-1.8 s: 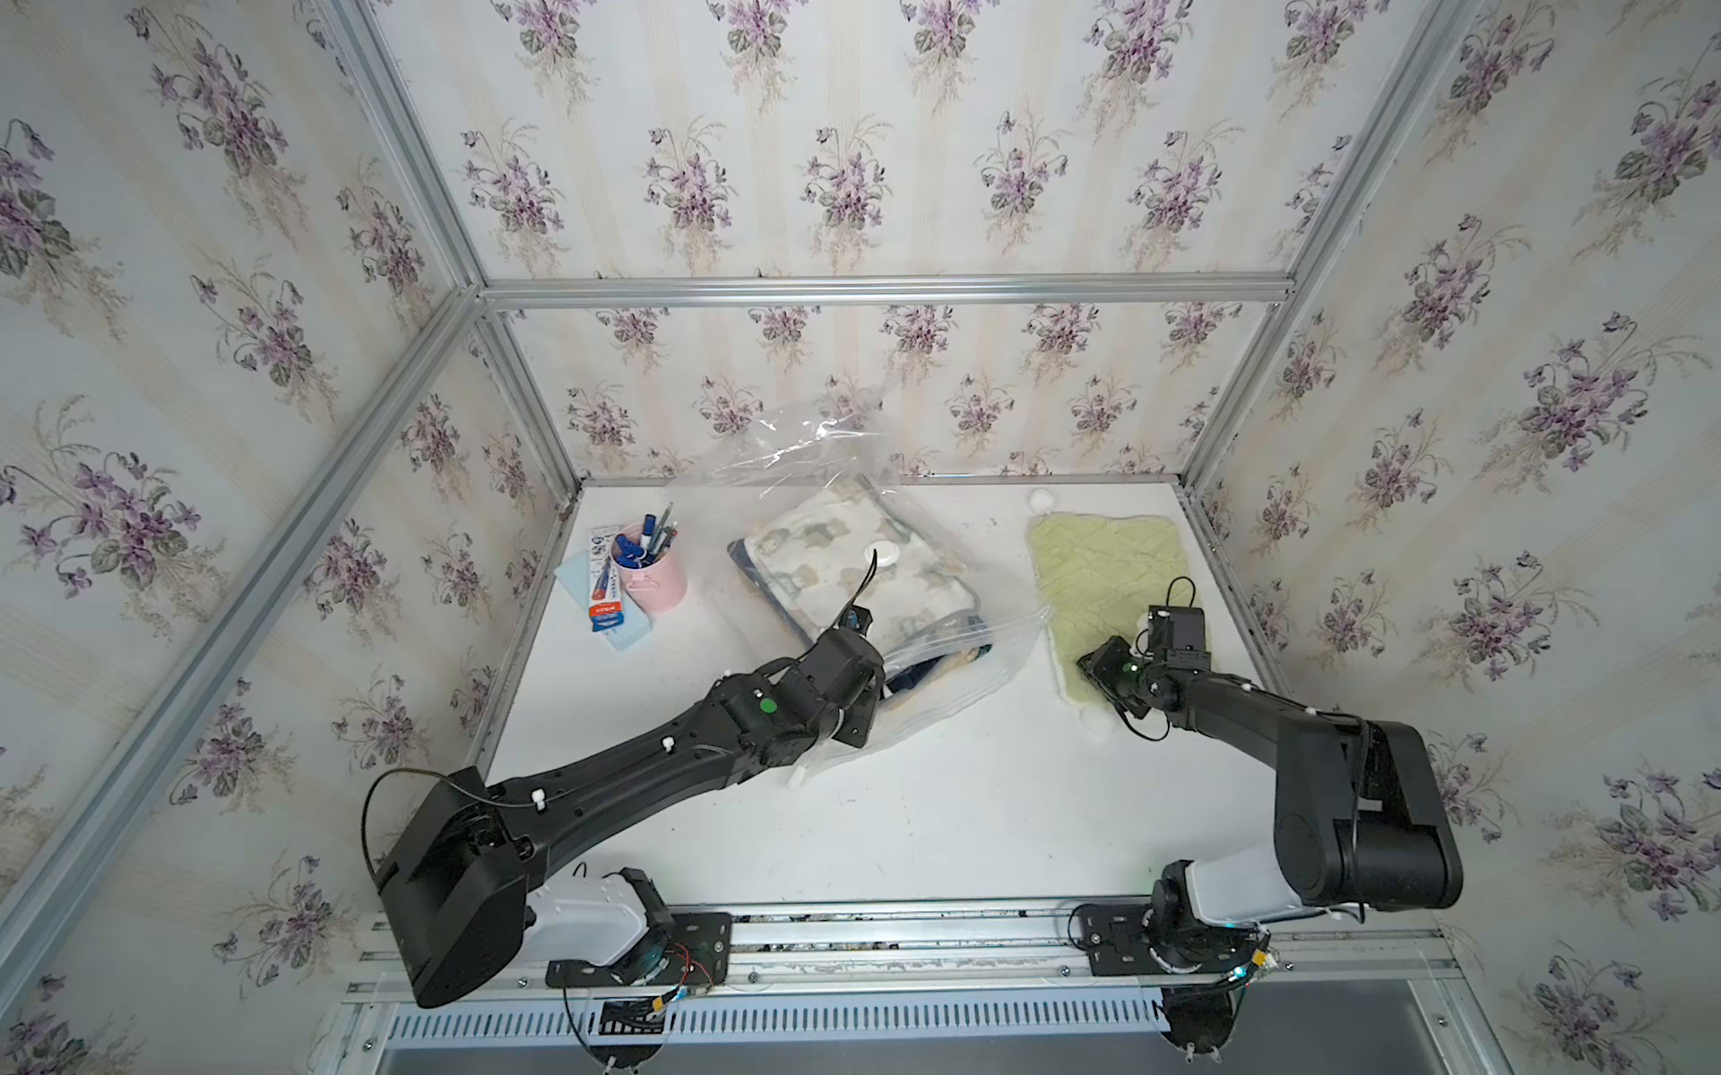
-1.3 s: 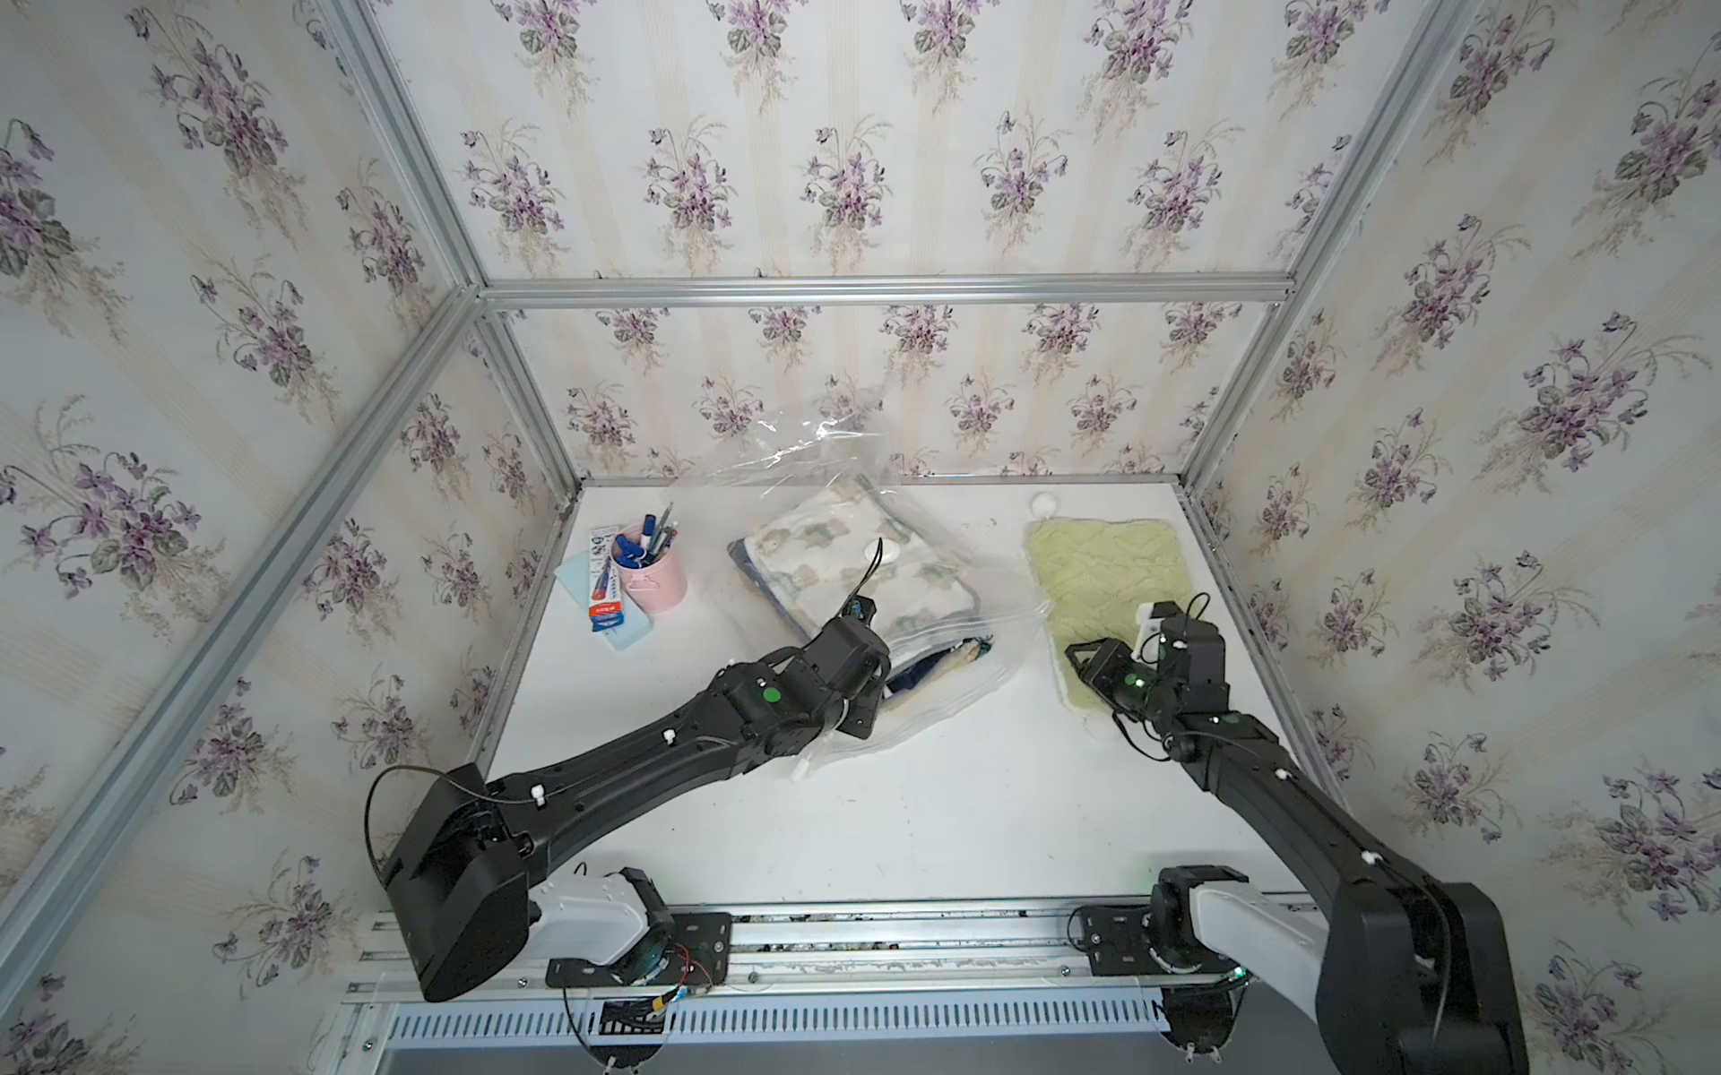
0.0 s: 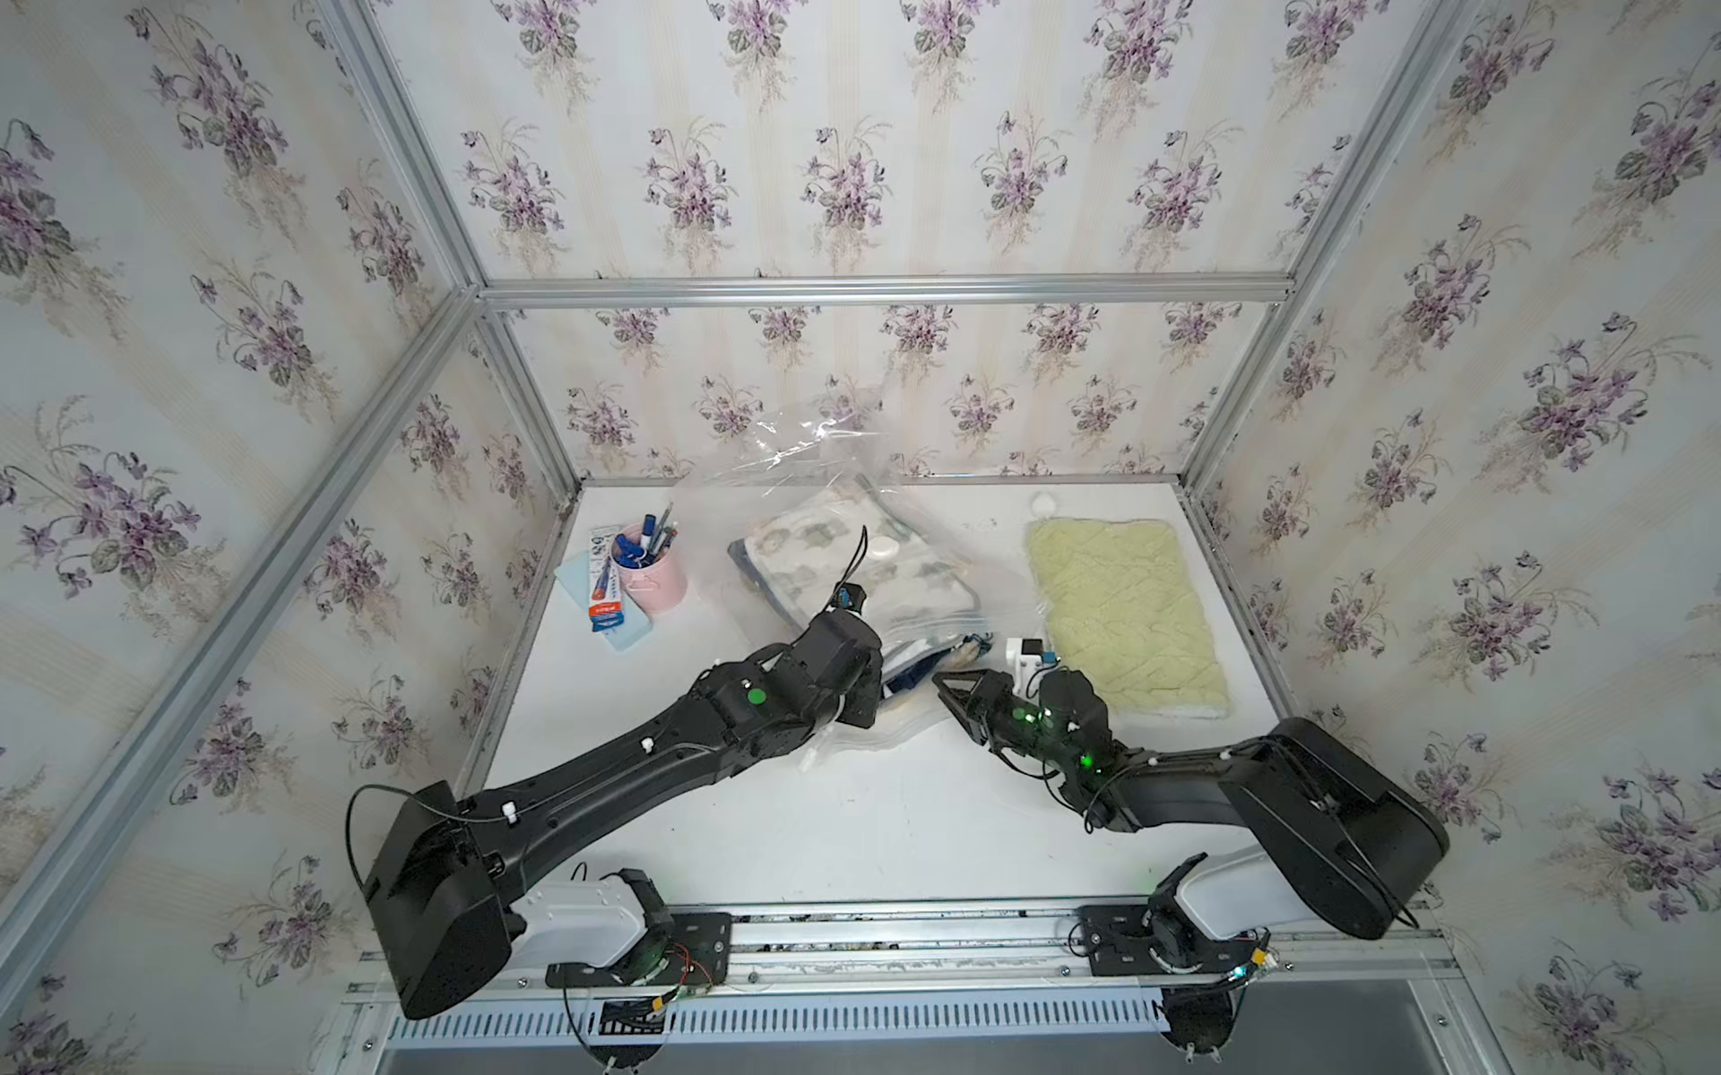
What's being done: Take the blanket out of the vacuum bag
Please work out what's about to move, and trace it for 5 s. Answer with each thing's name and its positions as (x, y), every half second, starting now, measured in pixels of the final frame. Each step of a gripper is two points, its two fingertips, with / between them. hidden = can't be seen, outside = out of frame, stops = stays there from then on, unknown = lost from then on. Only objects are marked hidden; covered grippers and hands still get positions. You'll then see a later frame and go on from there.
robot's right gripper: (935, 677)/(940, 692) (911, 650)/(915, 666) (904, 633)/(905, 638) (901, 632)/(904, 643) (907, 640)/(911, 657) (900, 634)/(905, 651) (899, 639)/(904, 657) (890, 629)/(896, 650) (883, 609)/(887, 626) (890, 625)/(894, 649) (886, 608)/(888, 632)

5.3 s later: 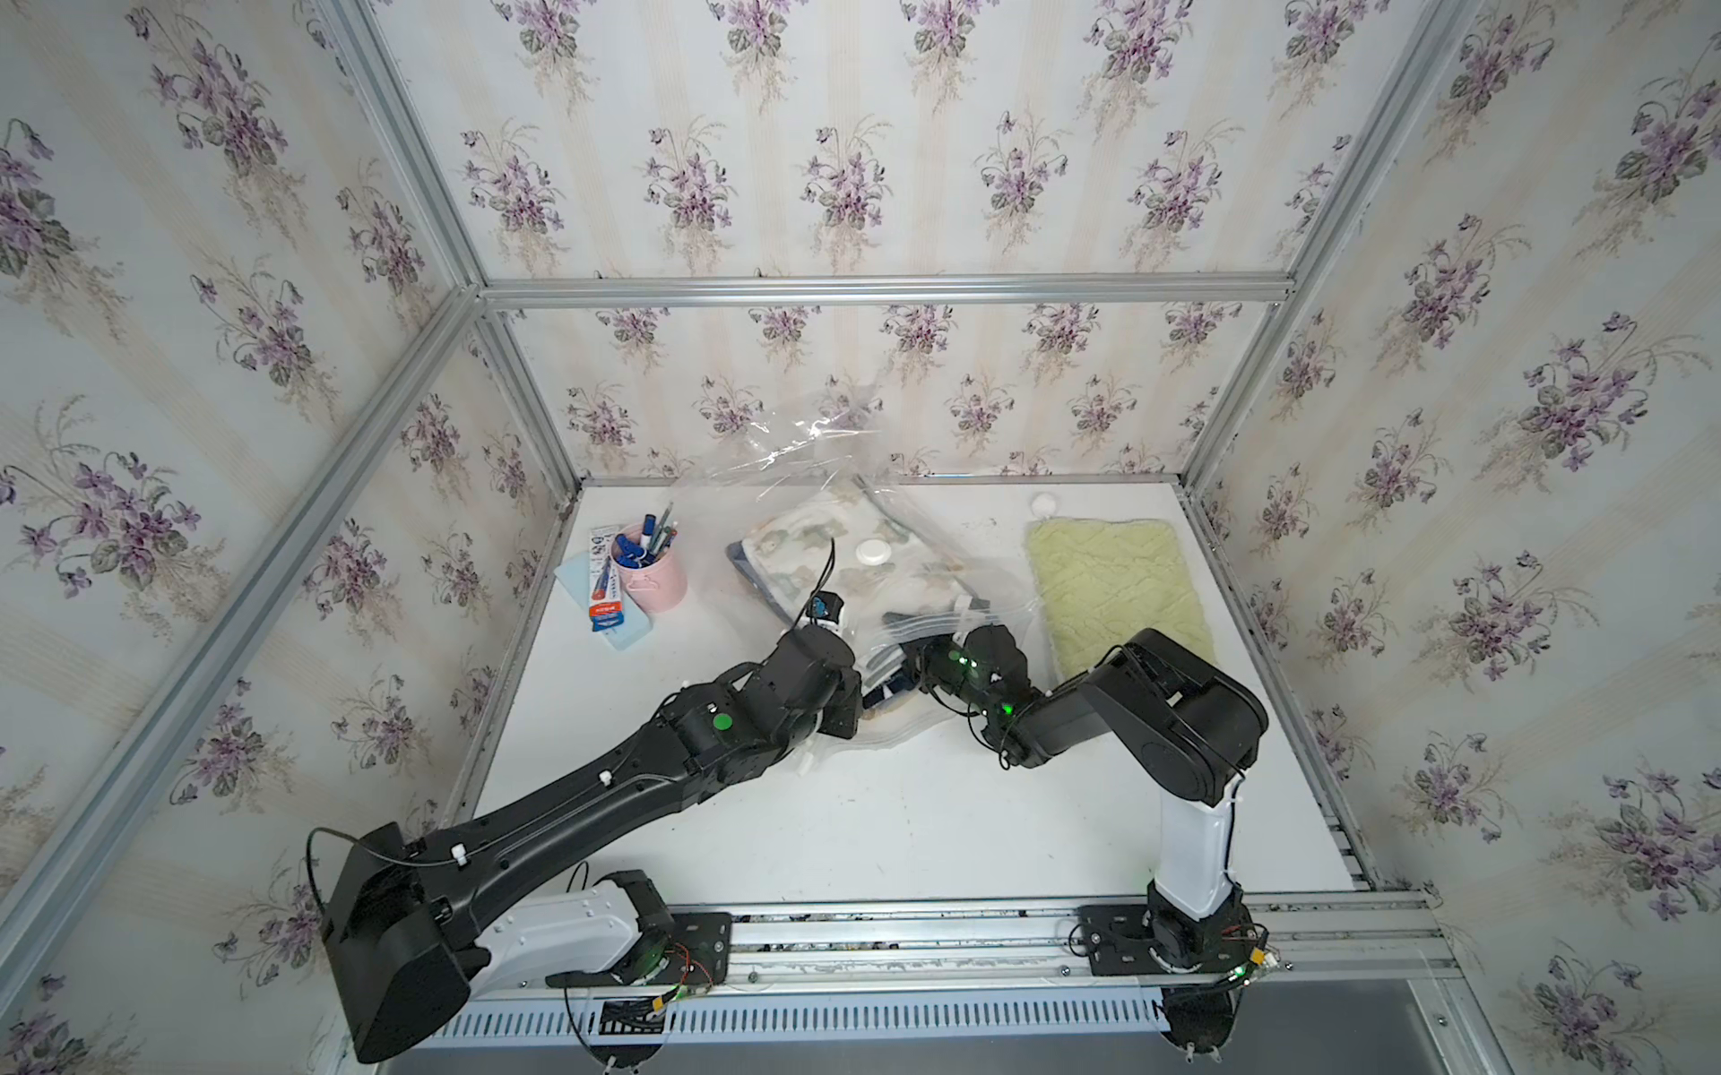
white patterned blanket: (855, 567) (852, 567) (872, 596) (911, 653) (954, 617) (1014, 544) (1113, 524) (1164, 559) (1187, 519) (1138, 577) (1122, 599)
robot's right gripper: (885, 617)/(886, 628) (877, 598)/(877, 600) (889, 604)/(889, 606) (941, 654)/(941, 655) (986, 600)/(986, 601) (1038, 469)/(1038, 470) (1175, 442)/(1174, 444) (1228, 509)/(1227, 510) (1236, 446)/(1235, 448) (1138, 636)/(1137, 638) (1147, 630)/(1146, 632)

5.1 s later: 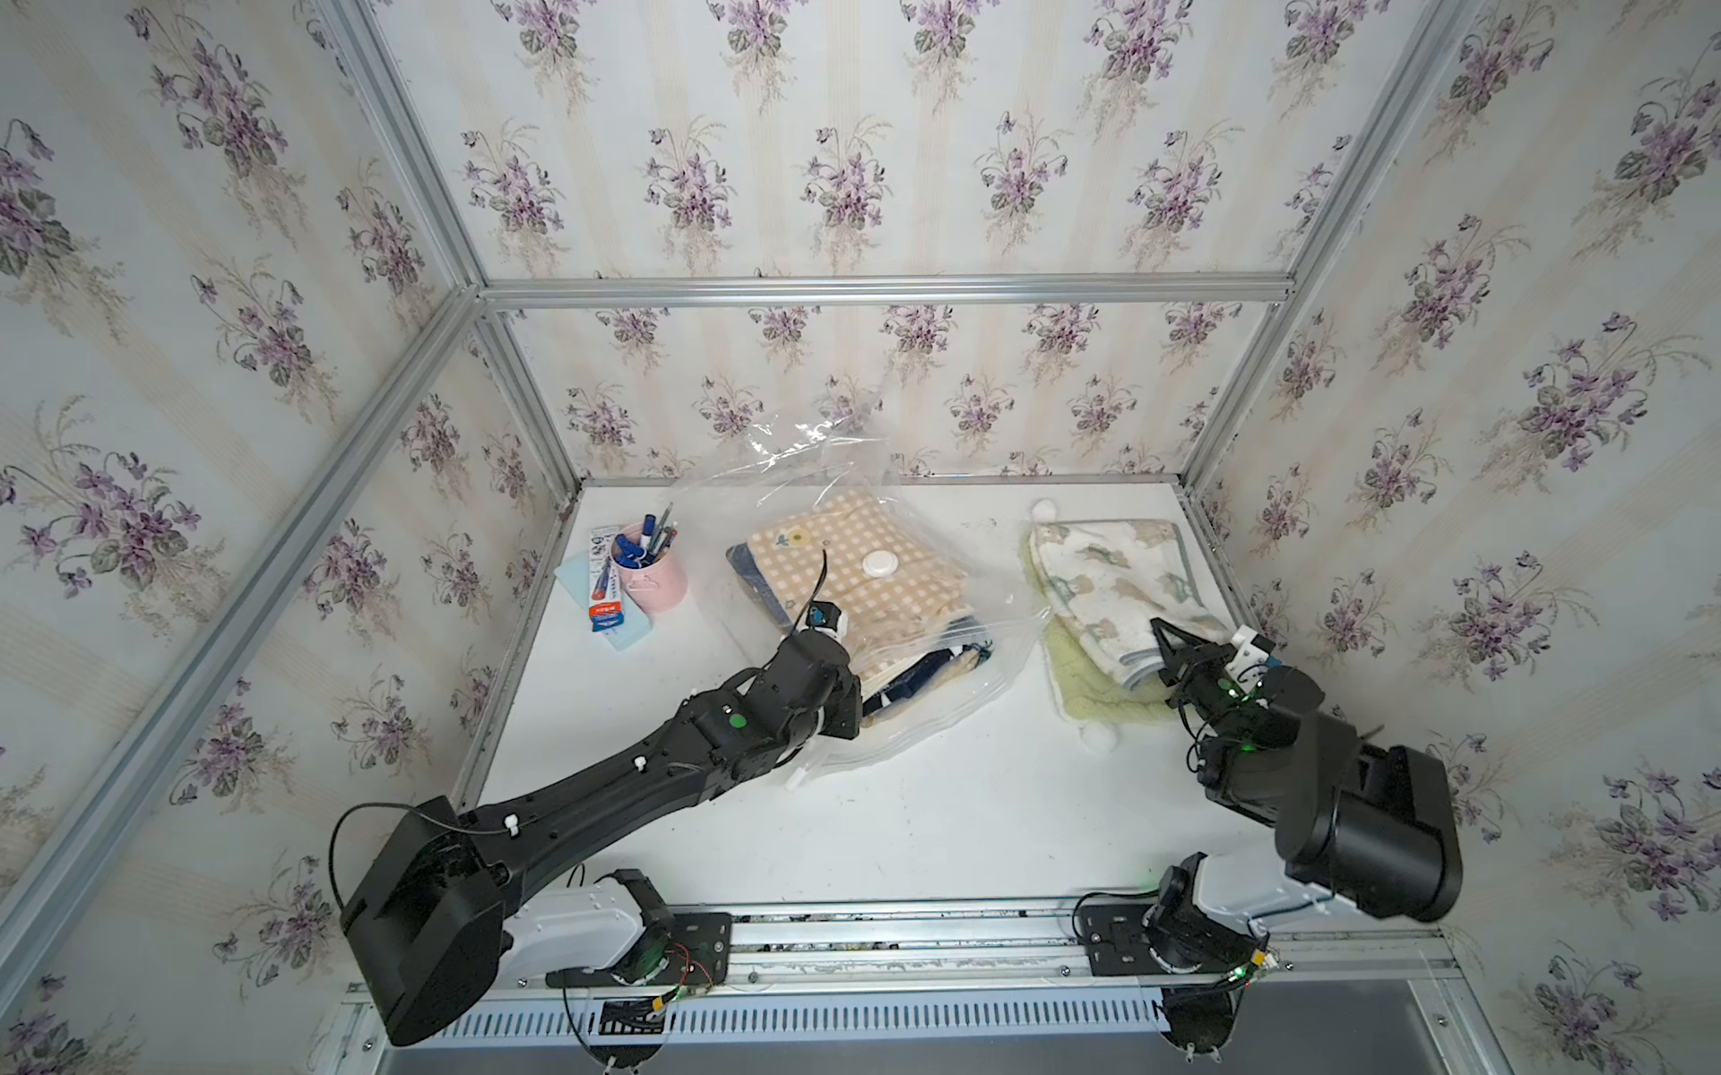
robot's right gripper: (1153, 621)/(1152, 623) (1145, 669)/(1147, 698) (1161, 683)/(1176, 714) (1119, 678)/(1124, 682) (1099, 673)/(1128, 689) (1098, 687)/(1115, 695) (1110, 680)/(1111, 680) (1095, 649)/(1096, 649) (1058, 683)/(1060, 683) (1037, 685)/(1056, 695) (1103, 647)/(1124, 661)

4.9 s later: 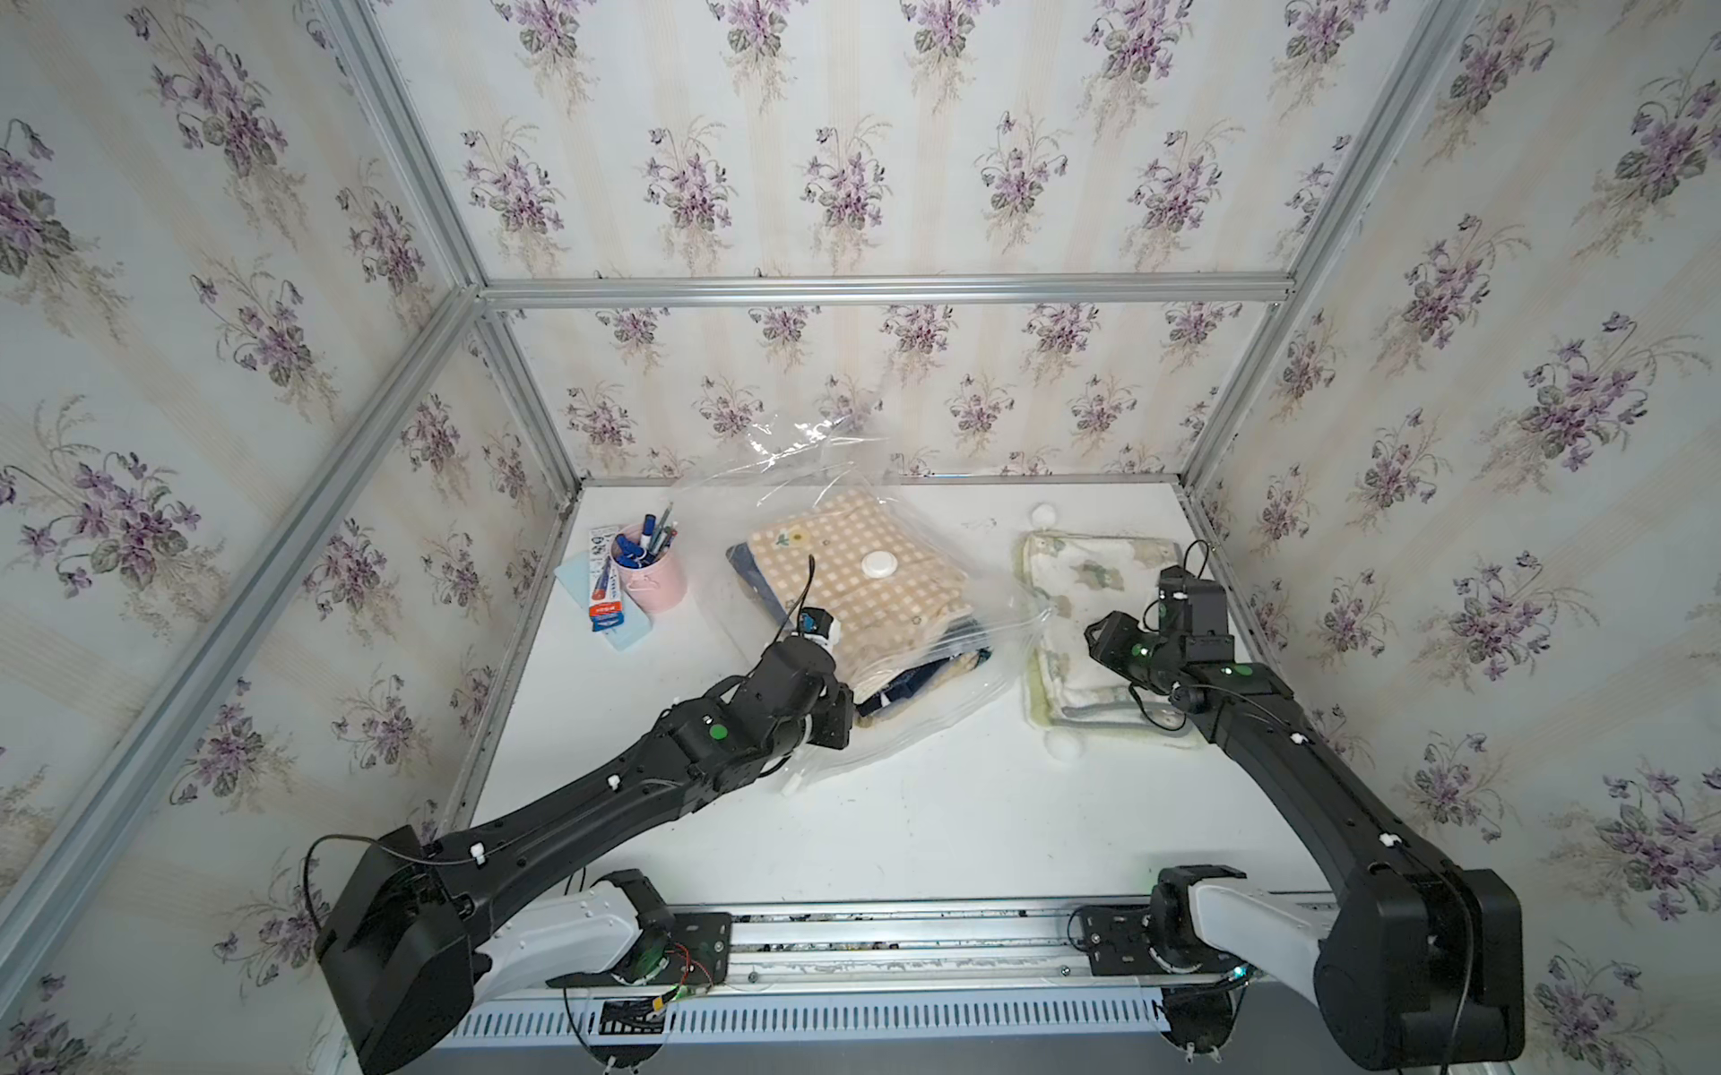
robot's left gripper: (840, 694)/(852, 696) (834, 700)/(846, 702) (827, 694)/(858, 702) (857, 679)/(902, 709) (878, 673)/(884, 680) (875, 660)/(881, 666) (883, 661)/(891, 668) (883, 661)/(893, 669) (885, 663)/(895, 672) (888, 666)/(898, 675) (889, 668)/(907, 685)
robot's right gripper: (1089, 631)/(1112, 645) (1116, 682)/(1129, 696) (1023, 672)/(1026, 674) (983, 703)/(985, 705) (987, 716)/(987, 716) (947, 684)/(948, 686) (918, 647)/(919, 654) (913, 650)/(916, 661) (935, 619)/(940, 633) (940, 642)/(949, 655) (932, 657)/(937, 668)

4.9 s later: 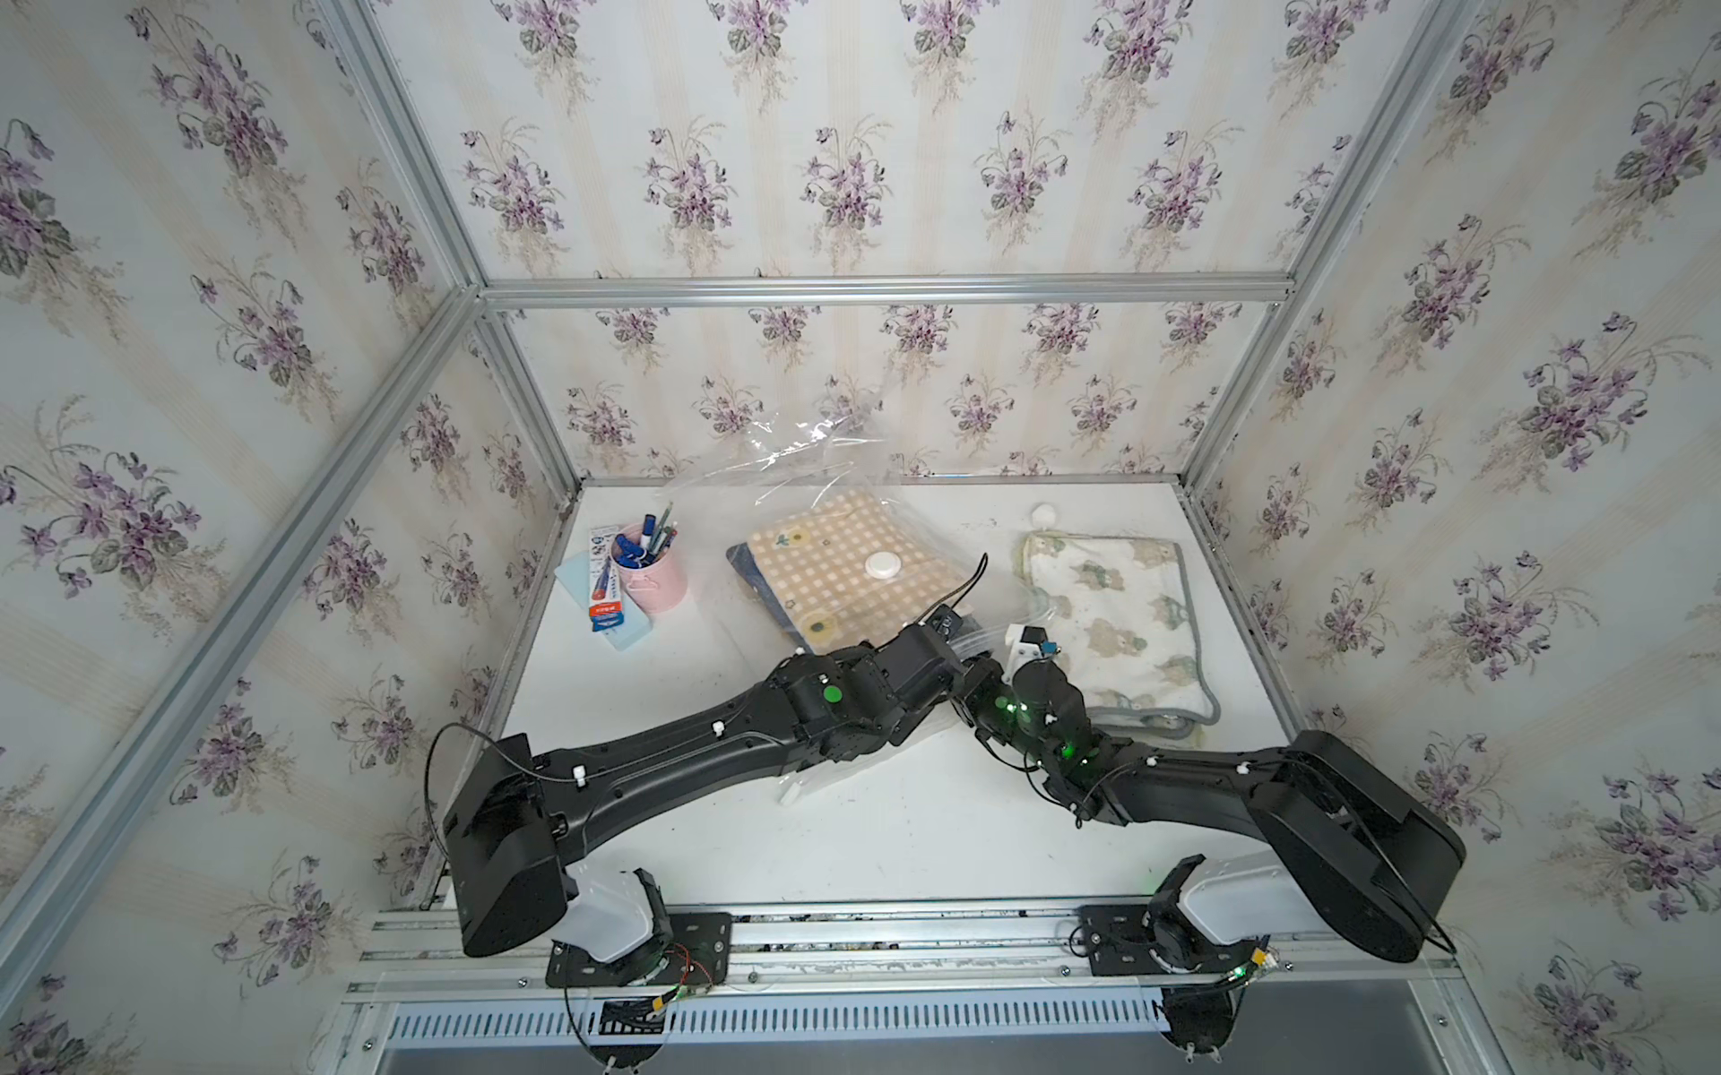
orange checkered blanket: (855, 586) (855, 586) (855, 586) (855, 586) (855, 586) (855, 586) (855, 586) (855, 586) (855, 586) (861, 593) (886, 627)
robot's left gripper: (891, 669)/(900, 677) (891, 681)/(924, 729) (880, 668)/(881, 670) stops
robot's right gripper: (934, 659)/(939, 669) (938, 646)/(943, 658) (930, 663)/(934, 672) (910, 653)/(914, 664) (909, 655)/(914, 670) (898, 635)/(901, 644) (890, 634)/(895, 647) (885, 612)/(890, 626) (883, 624)/(884, 625) (894, 620)/(894, 621) (932, 680)/(932, 680)

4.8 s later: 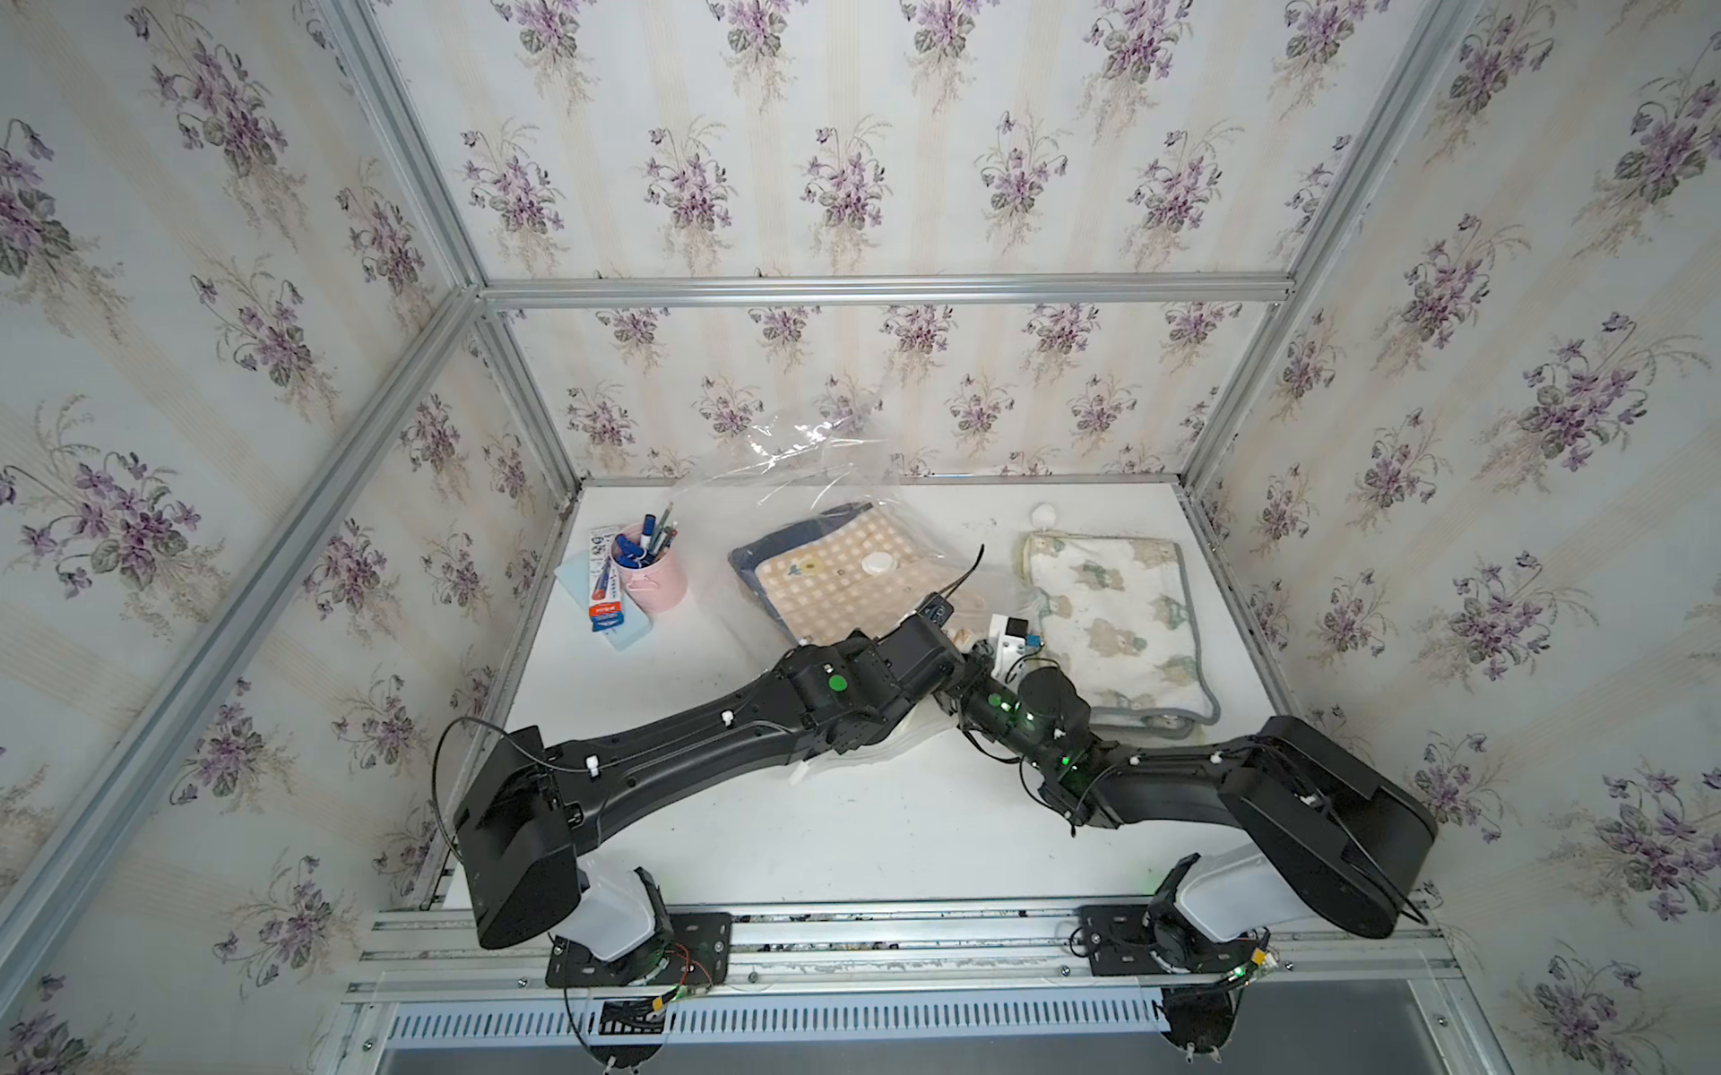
white patterned blanket: (1111, 626) (1111, 626) (1111, 626) (1111, 626) (1111, 626) (1111, 626) (1111, 626) (1111, 626) (1111, 626) (1119, 658) (1124, 680)
orange checkered blanket: (869, 605) (912, 661) (992, 664) (1059, 597) (1116, 535) (1116, 567) (1148, 575) (1137, 568) (1121, 532) (1113, 594) (1132, 610)
light green blanket: (1105, 634) (1105, 634) (1105, 634) (1105, 634) (1105, 634) (1105, 634) (1105, 634) (1105, 634) (1105, 634) (1111, 664) (1113, 685)
robot's right gripper: (913, 653)/(913, 653) (965, 681)/(965, 682) (1020, 618)/(1020, 619) (1077, 526)/(1077, 526) (1157, 461)/(1158, 462) (1173, 499)/(1173, 499) (1215, 503)/(1215, 504) (1202, 483)/(1202, 484) (1170, 516)/(1170, 517) (1149, 612)/(1149, 613) (1167, 628)/(1167, 629)

